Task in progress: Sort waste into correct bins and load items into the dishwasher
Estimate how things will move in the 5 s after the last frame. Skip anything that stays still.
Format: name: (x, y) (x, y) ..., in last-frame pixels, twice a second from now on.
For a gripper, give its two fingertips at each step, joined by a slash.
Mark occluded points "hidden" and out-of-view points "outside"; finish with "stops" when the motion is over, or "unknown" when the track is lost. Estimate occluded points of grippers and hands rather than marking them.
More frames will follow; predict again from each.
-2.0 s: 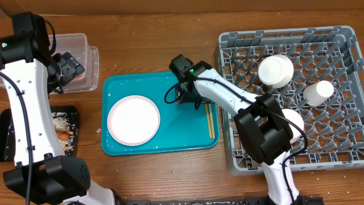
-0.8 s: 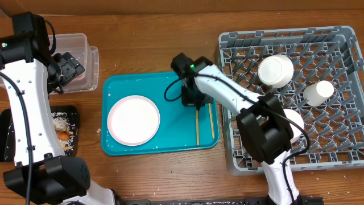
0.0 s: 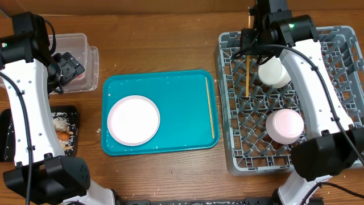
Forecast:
wooden chopstick: (248, 54) (233, 79) stops
wooden chopstick: (210, 108) (210, 108) (210, 108) (210, 108) (210, 108) (210, 108) (205, 109) (207, 86) (238, 59) (232, 73) (233, 77)
robot's right gripper: (248, 47)/(248, 47) (230, 59)/(248, 59) (227, 64)/(247, 66) (184, 84)/(208, 82) (190, 93)/(212, 92) (190, 99)/(211, 98) (189, 102)/(204, 102) (193, 102)/(193, 102) (241, 50)/(242, 51) (236, 63)/(245, 63) (219, 71)/(236, 72)

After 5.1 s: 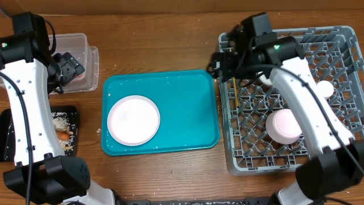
pale pink plate: (134, 120) (134, 120) (134, 120) (151, 102) (168, 83) (185, 65) (268, 35) (260, 50) (257, 53) (251, 55) (253, 56)
robot's right gripper: (206, 71)/(231, 71) (147, 101)/(170, 93) (157, 110)/(180, 109) (157, 116)/(170, 115) (163, 117)/(163, 117) (216, 69)/(216, 69) (299, 44)/(300, 44) (290, 56)/(291, 56) (284, 60)/(285, 60) (241, 59)/(272, 66) (264, 78)/(299, 90)

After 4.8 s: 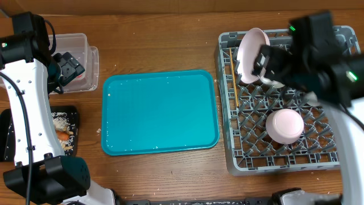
robot's right gripper: (257, 65)/(291, 75) (251, 92)/(283, 102) (239, 98)/(267, 107) (234, 101)/(262, 110) (239, 98)/(268, 108) (279, 95)/(305, 110) (271, 107)/(294, 111) (272, 109)/(296, 109) (270, 111)/(296, 109) (263, 115)/(292, 114) (264, 115)/(293, 114)

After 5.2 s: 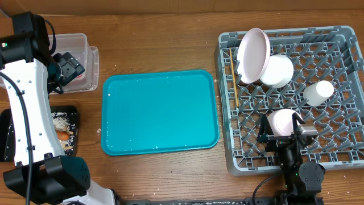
robot's left gripper: (50, 97)/(76, 75) (50, 97)/(76, 75) (50, 97)/(76, 75) (56, 92)/(85, 72) (99, 98)/(127, 92) (106, 117)/(133, 115) (103, 125)/(131, 122) (99, 121)/(128, 119) stops

